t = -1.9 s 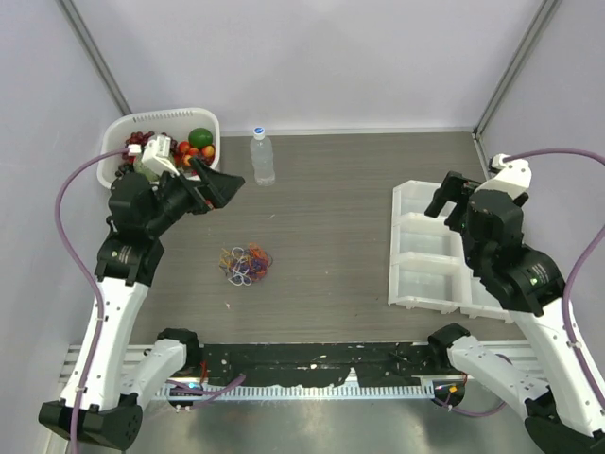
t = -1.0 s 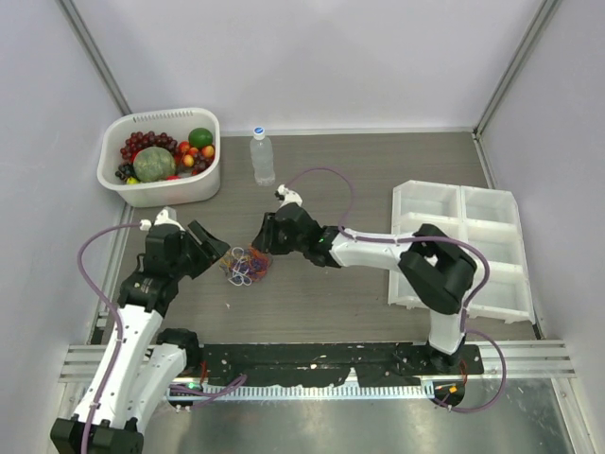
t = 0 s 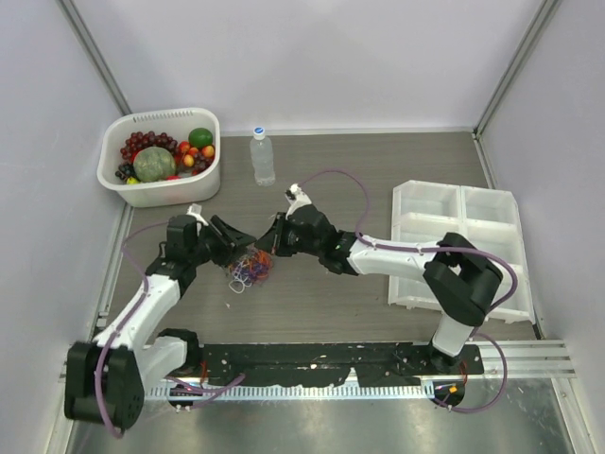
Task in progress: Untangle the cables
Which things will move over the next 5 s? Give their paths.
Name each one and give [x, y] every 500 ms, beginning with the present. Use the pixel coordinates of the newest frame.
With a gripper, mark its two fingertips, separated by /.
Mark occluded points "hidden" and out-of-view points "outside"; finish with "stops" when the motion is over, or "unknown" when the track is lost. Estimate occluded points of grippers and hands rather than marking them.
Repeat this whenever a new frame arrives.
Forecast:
multicoloured cable bundle: [248, 270] [249, 274] [276, 277] [298, 277] [302, 276] [277, 268] [268, 264] stops
orange cable: [258, 259] [271, 220] [307, 198] [326, 198] [320, 198] [353, 143] [345, 186] [350, 218] [413, 219] [442, 187] [435, 196]
dark purple cable: [254, 269] [256, 273] [291, 270] [319, 267] [324, 267] [289, 253] [276, 246] stops
orange cable: [255, 262] [260, 260] [288, 258] [314, 259] [320, 261] [279, 244] [264, 238] stops
black cable: [247, 268] [249, 272] [275, 274] [296, 274] [301, 273] [274, 266] [264, 262] stops
robot's left gripper: [247, 249]/[254, 238] [262, 265]/[266, 254] [257, 266]/[263, 255] [245, 217]/[262, 215] [317, 208]/[341, 228] [263, 243]/[278, 243] [217, 227]/[245, 219] [229, 227]/[259, 225] [249, 231]/[274, 231] [254, 231]/[278, 232] [255, 232]/[278, 233]
robot's right gripper: [255, 246]/[256, 246] [238, 188]/[238, 188] [379, 77]/[379, 77] [297, 124]/[297, 124] [304, 112]/[305, 112] [369, 31]/[369, 31] [331, 106]/[331, 106] [348, 174]/[349, 174] [425, 119]/[425, 119] [462, 112]/[462, 112] [442, 177]/[442, 177]

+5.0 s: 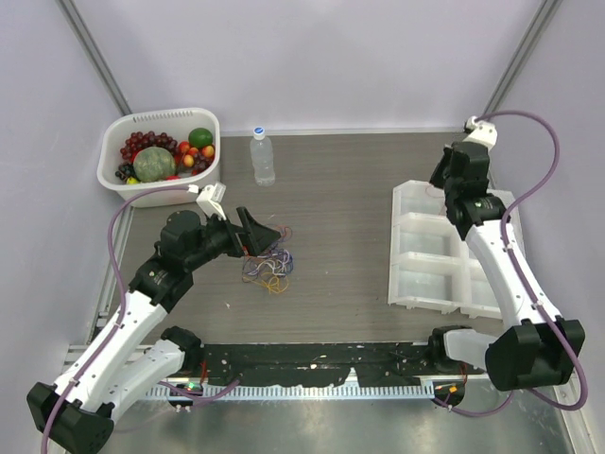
multicoloured cable bundle: [268, 264] [268, 264] [268, 264] [268, 264] [268, 264] [269, 264] [276, 268] stops
dark purple cable: [275, 246] [275, 246] [275, 246] [275, 246] [275, 246] [276, 246] [278, 243] [281, 240] [265, 176] [299, 161] [359, 180]
orange cable: [264, 238] [264, 238] [264, 238] [264, 238] [264, 238] [265, 238] [275, 238] [282, 238] [280, 234] stops
robot's left gripper: [254, 232]/[278, 232] [257, 234]/[280, 234] [257, 238]/[281, 238] [240, 245]/[267, 238] [235, 261]/[260, 251] [247, 245]/[270, 242] [255, 232]/[273, 234] [275, 227]/[297, 239] [268, 221]/[281, 221] [251, 232]/[264, 229] [242, 221]/[269, 216]
robot's right gripper: [443, 167]/[443, 167] [440, 189]/[441, 189] [430, 191]/[438, 195] [380, 183]/[403, 188] [281, 240]/[297, 240] [283, 228]/[283, 228] [282, 215]/[282, 215] [281, 213]/[281, 213] [271, 175]/[271, 175] [317, 88]/[317, 88] [381, 128]/[382, 128]

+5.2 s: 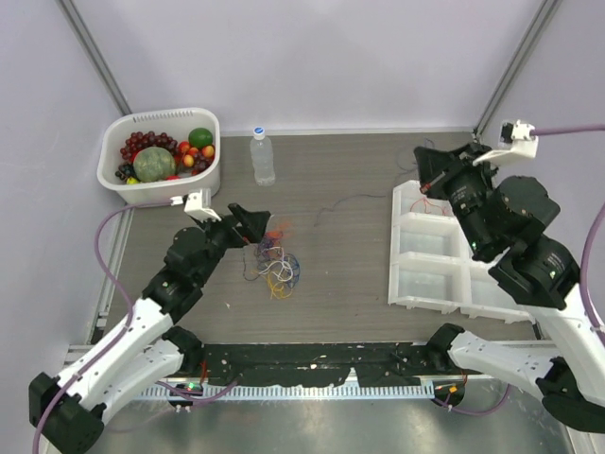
dark purple cable: [378, 186] [413, 225] [420, 239] [421, 248] [426, 241] [424, 246] [427, 249] [427, 249] [423, 244] stops
robot's left gripper: [239, 214]/[266, 211] [246, 223]/[273, 223] [250, 225]/[277, 226] [253, 228]/[279, 228] [251, 228]/[277, 229] [250, 231]/[276, 233] [249, 240]/[275, 244] [251, 245]/[276, 249] [252, 248]/[277, 252] stops
robot's right gripper: [416, 148]/[416, 148] [442, 191]/[442, 191] [444, 217]/[444, 217] [429, 234]/[429, 234] [436, 201]/[436, 201] [430, 235]/[432, 235] [419, 221]/[441, 229] [430, 234]/[446, 240] [434, 224]/[435, 224] [430, 209]/[431, 209] [437, 238]/[438, 238]

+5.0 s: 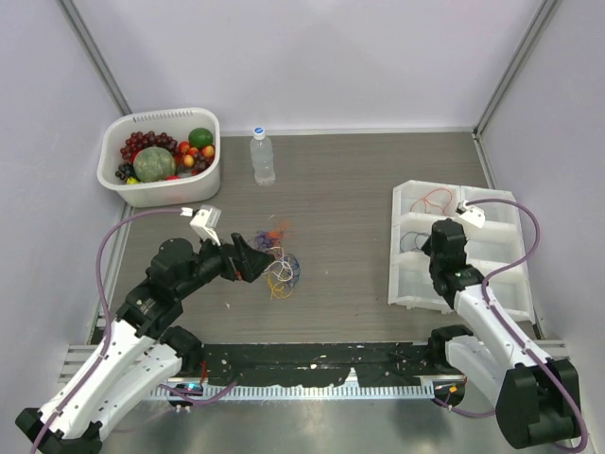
orange cable: [277, 234] [277, 234] [277, 234] [278, 233] [279, 233] [290, 246] [290, 242] [279, 168] [312, 170] [347, 175] [341, 175]
black cable: [263, 265] [263, 265] [263, 265] [263, 265] [263, 265] [267, 268] [274, 270] [277, 268] [274, 266] stops
robot's left gripper: [249, 250]/[273, 255] [241, 249]/[268, 248] [221, 240]/[253, 234] [238, 253]/[266, 248] [241, 252]/[267, 248] [257, 243]/[281, 238] [263, 250]/[288, 244] [246, 248]/[271, 239] [233, 245]/[259, 233] [218, 233]/[244, 218] [265, 231]/[286, 227]
robot's right gripper: [436, 237]/[437, 237] [432, 223]/[452, 234] [321, 229]/[339, 230] [282, 228]/[292, 226] [292, 233]/[293, 233] [290, 234]/[290, 234] [275, 223]/[275, 223] [289, 123]/[289, 123] [327, 110]/[328, 110] [372, 103]/[372, 103] [362, 117]/[362, 116]

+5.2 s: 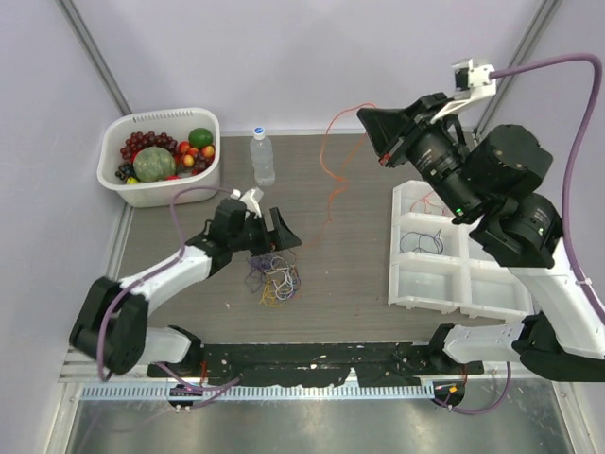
orange cable: [337, 175] [425, 128] [409, 137] [441, 114] [441, 139] [441, 168] [437, 187] [430, 200] stops
black cable: [275, 263] [262, 257] stops
robot's left gripper: [277, 246]/[298, 240] [253, 253]/[276, 244] [253, 248]/[277, 242] [256, 245]/[280, 242] [262, 245]/[285, 244] [258, 249]/[281, 250] [253, 248]/[277, 251] [255, 245]/[279, 248] [255, 246]/[279, 249] [250, 256]/[272, 263] [246, 269]/[269, 263]
robot's right gripper: [361, 109]/[361, 109] [485, 37]/[486, 36] [429, 67]/[430, 67] [486, 10]/[486, 11] [486, 15]/[487, 15] [471, 90]/[471, 90] [463, 137]/[463, 137] [450, 180]/[450, 180] [429, 200]/[430, 201] [431, 187]/[451, 194] [299, 252]/[315, 248]

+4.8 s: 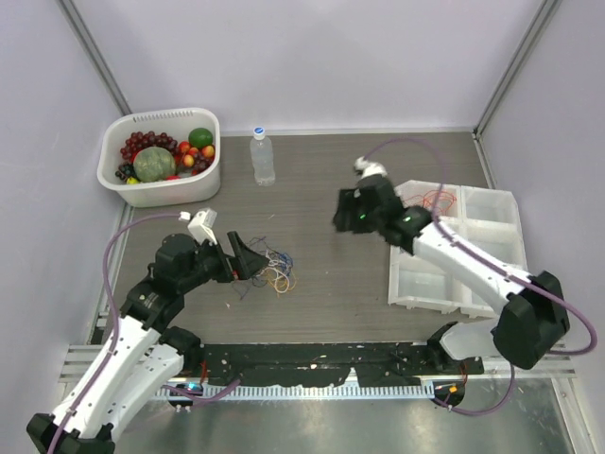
multicoloured cable bundle: [265, 272] [265, 272] [265, 272] [276, 267] [267, 235] [259, 245] [263, 257] [271, 260] [273, 259] [272, 253] [276, 258]
black cable: [262, 257] [262, 257] [262, 257] [271, 248] [280, 202] [276, 207] [276, 219] [281, 220] [282, 217] [281, 219] [297, 231]
robot's left gripper: [243, 261]/[267, 259] [237, 268]/[257, 257] [224, 267]/[250, 252] [248, 265]/[273, 252] [251, 230]/[273, 217] [244, 233]/[266, 220] [246, 243]/[267, 231] [261, 252]/[283, 243] [260, 236]/[281, 226] [252, 234]/[273, 226] [256, 249]/[274, 243]
robot's right gripper: [335, 221]/[354, 220] [275, 258]/[290, 252] [266, 247]/[266, 247] [268, 239]/[268, 239] [303, 149]/[303, 149] [298, 157]/[298, 157] [282, 180]/[282, 180] [278, 169]/[278, 169] [288, 163]/[288, 163] [278, 175]/[278, 175] [303, 191]/[303, 191]

